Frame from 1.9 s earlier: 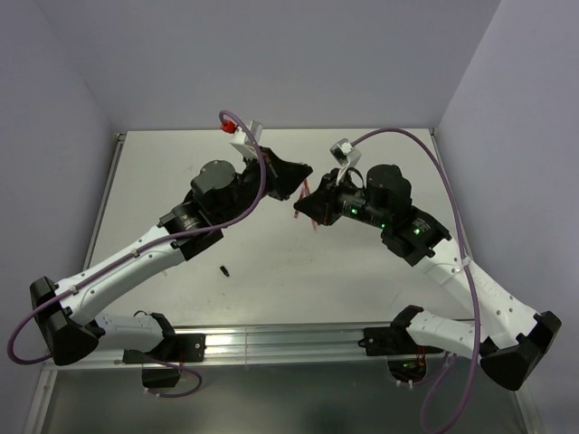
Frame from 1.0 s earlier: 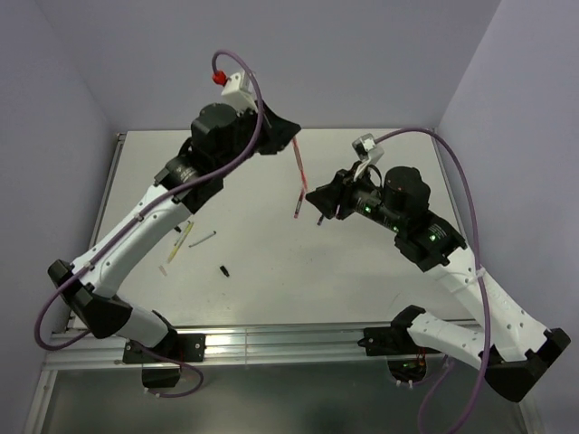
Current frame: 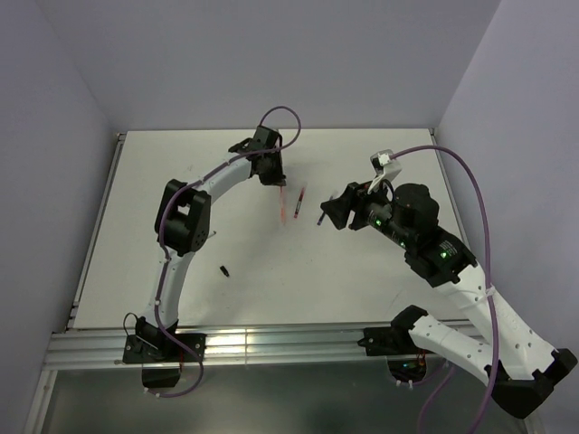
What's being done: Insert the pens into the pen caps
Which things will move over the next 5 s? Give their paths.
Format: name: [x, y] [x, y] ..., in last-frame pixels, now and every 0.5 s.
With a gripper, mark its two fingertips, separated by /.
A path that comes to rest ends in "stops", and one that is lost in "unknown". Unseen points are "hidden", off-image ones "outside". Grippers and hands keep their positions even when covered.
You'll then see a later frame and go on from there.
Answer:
white marker with black tip: [203, 239] [203, 239] [203, 239] [203, 239] [203, 239] [203, 239] [203, 239] [203, 239] [202, 239] [209, 230] [215, 229]
robot's left gripper: [284, 184]/[284, 184] [283, 189]/[285, 188] [281, 190]/[286, 189] [270, 195]/[273, 195] [221, 214]/[227, 207] [198, 229]/[203, 213] [195, 237]/[198, 221] [197, 242]/[199, 229] [197, 240]/[199, 232] [206, 231]/[206, 228] [212, 226]/[212, 226]
robot's right gripper: [322, 203]/[339, 198] [322, 205]/[339, 200] [322, 205]/[339, 200] [322, 207]/[340, 202] [320, 210]/[337, 205] [319, 211]/[336, 206] [320, 211]/[336, 206] [320, 211]/[337, 206] [320, 211]/[337, 206] [320, 211]/[337, 206] [316, 213]/[332, 208]

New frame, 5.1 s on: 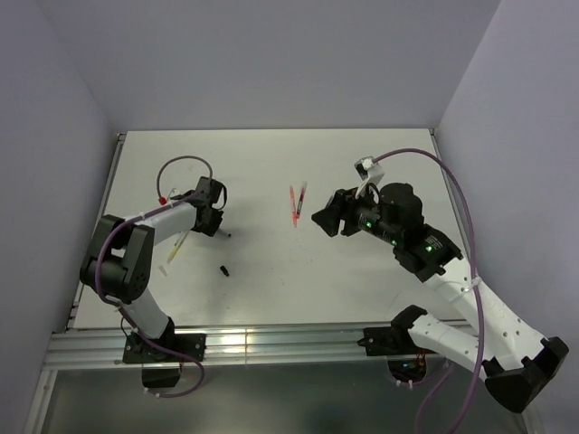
white marker with black tip: [217, 229] [250, 214] [273, 199] [282, 198] [291, 201] [296, 200] [300, 197] stops
robot's left gripper: [216, 227]/[216, 227] [248, 212]/[248, 212] [271, 193]/[271, 193] [280, 194]/[280, 194] [289, 197]/[289, 197] [291, 199]/[292, 198] [259, 193]/[273, 184] [215, 256]/[228, 245] [213, 268]/[225, 257] [217, 268]/[228, 259] [220, 272]/[229, 264]
robot's right gripper: [313, 215]/[329, 210] [290, 219]/[303, 214] [280, 218]/[291, 215] [275, 211]/[286, 207] [278, 213]/[284, 211] [284, 214]/[285, 213] [289, 208]/[290, 208] stops

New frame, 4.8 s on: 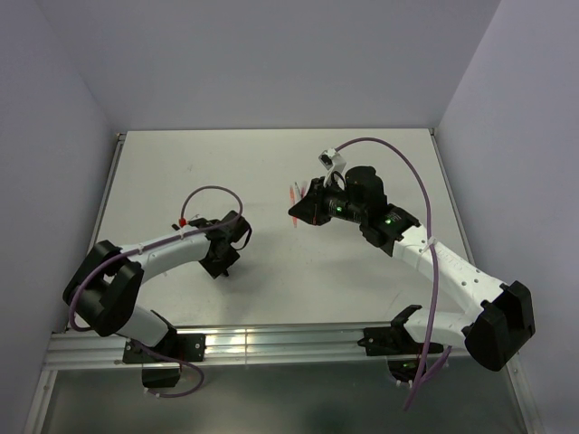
white marker with black tip: [300, 198] [300, 198] [300, 199] [298, 201] [287, 198] [283, 194] [285, 190] [287, 190] [290, 190] [295, 194] [295, 201]
black pen cap: [224, 270] [225, 271] [245, 236] [272, 154] [277, 165] [276, 161] [280, 164] [282, 166] [286, 169] [292, 173] [291, 182]
robot's left gripper: [218, 272]/[228, 263] [220, 272]/[226, 267] [234, 254]/[234, 254] [274, 146]/[274, 146] [277, 161]/[277, 161] [276, 158]/[276, 158] [280, 162]/[280, 162] [282, 164]/[282, 164] [286, 167]/[286, 167] [292, 171]/[292, 171] [293, 181]/[293, 181]
robot's right gripper: [290, 211]/[291, 210] [290, 211]/[291, 211] [290, 212]/[292, 212] [288, 215]/[289, 214] [272, 212]/[273, 212] [271, 210]/[271, 209] [272, 206]/[273, 206] [274, 205]/[275, 204] [277, 202]/[278, 202] [283, 203]/[283, 203] [284, 212]/[285, 211]

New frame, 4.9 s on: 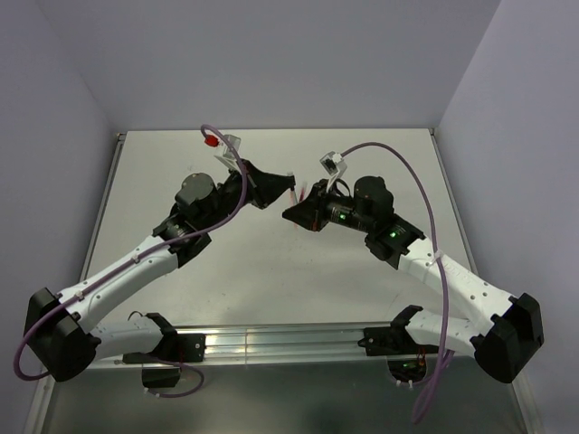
white marker with black tip: [295, 201] [293, 201] [291, 201] [295, 202] [299, 203] [300, 206] [302, 206] [303, 204] [303, 193] [318, 164] [313, 166]
black pen cap: [291, 182] [289, 182] [287, 183] [292, 183] [297, 184] [298, 188] [299, 188] [299, 186] [298, 175] [321, 143] [315, 145]
robot's left gripper: [293, 181]/[293, 181] [289, 185]/[289, 185] [289, 184]/[289, 184] [295, 179]/[295, 179] [300, 186]/[300, 186] [300, 191]/[300, 191] [301, 192]/[301, 192] [302, 192]/[302, 192] [300, 185]/[300, 185] [275, 142]/[291, 148] [282, 139]/[295, 155]
robot's right gripper: [283, 211]/[284, 211] [282, 215]/[283, 214] [280, 213]/[281, 212] [281, 207]/[282, 206] [285, 211]/[286, 210] [288, 216]/[289, 215] [290, 216]/[291, 216] [291, 216]/[292, 216] [291, 212]/[292, 212] [311, 171]/[312, 170] [293, 179]/[293, 178]

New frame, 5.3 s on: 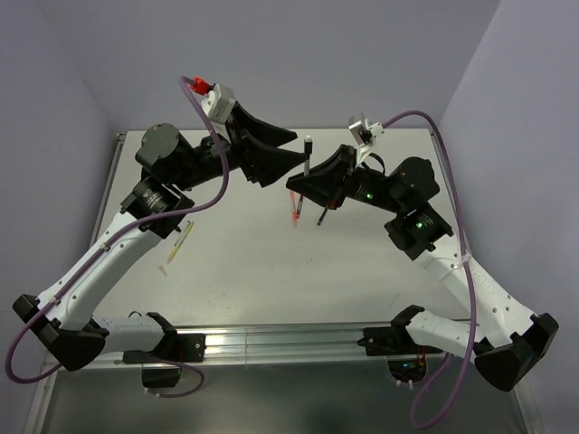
white marker with black tip: [306, 168] [300, 168] [297, 168] [296, 169] [294, 168] [293, 166] [293, 166] [292, 167] [291, 171] [292, 177] [296, 180]
black pen cap: [308, 146] [301, 146] [297, 147] [295, 148] [292, 147] [290, 145] [288, 146] [286, 148] [284, 153] [285, 159] [287, 162]
robot's left gripper: [295, 134]/[305, 153] [305, 133]/[313, 151] [308, 141]/[312, 151] [308, 145]/[309, 147] [304, 146]/[305, 148] [302, 143]/[304, 144] [299, 137]/[301, 138] [297, 141]/[299, 142] [297, 151]/[299, 152] [297, 157]/[299, 157] [299, 160]/[301, 162]
robot's right gripper: [286, 182]/[287, 180] [280, 184]/[281, 182] [277, 184]/[278, 182] [277, 184]/[277, 182] [279, 182]/[279, 181] [283, 177]/[284, 176] [281, 169]/[283, 169] [281, 171]/[283, 170] [283, 180]/[285, 179] [283, 187]/[285, 186] [284, 186]/[285, 185]

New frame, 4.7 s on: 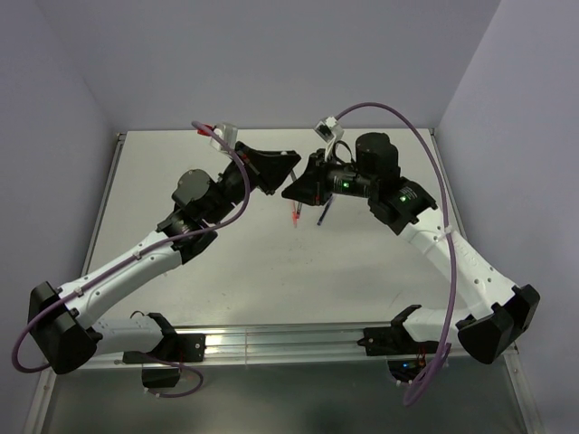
white marker with black tip: [294, 178] [297, 181] [303, 183] [309, 184] [311, 190] [303, 222] [297, 249] stops
black pen cap: [287, 161] [288, 164] [291, 165] [296, 166] [297, 167] [295, 168] [290, 174] [277, 201] [262, 228] [257, 240] [261, 241]
robot's left gripper: [299, 159]/[301, 160] [301, 163]/[303, 165] [304, 166]/[305, 167] [307, 160]/[308, 160] [308, 160]/[309, 160] [304, 161]/[305, 161] [301, 170]/[302, 170] [287, 196]/[288, 195] [264, 228]/[266, 227] [255, 239]/[261, 237] [254, 238]/[265, 235]
robot's right gripper: [284, 188]/[286, 187] [285, 186]/[286, 185] [290, 179]/[291, 178] [294, 173]/[295, 172] [297, 174]/[299, 173] [295, 175]/[298, 174] [303, 163]/[309, 163] [312, 172]/[320, 172] [304, 211]/[312, 210] [304, 226]/[311, 225] [304, 229]/[310, 228]

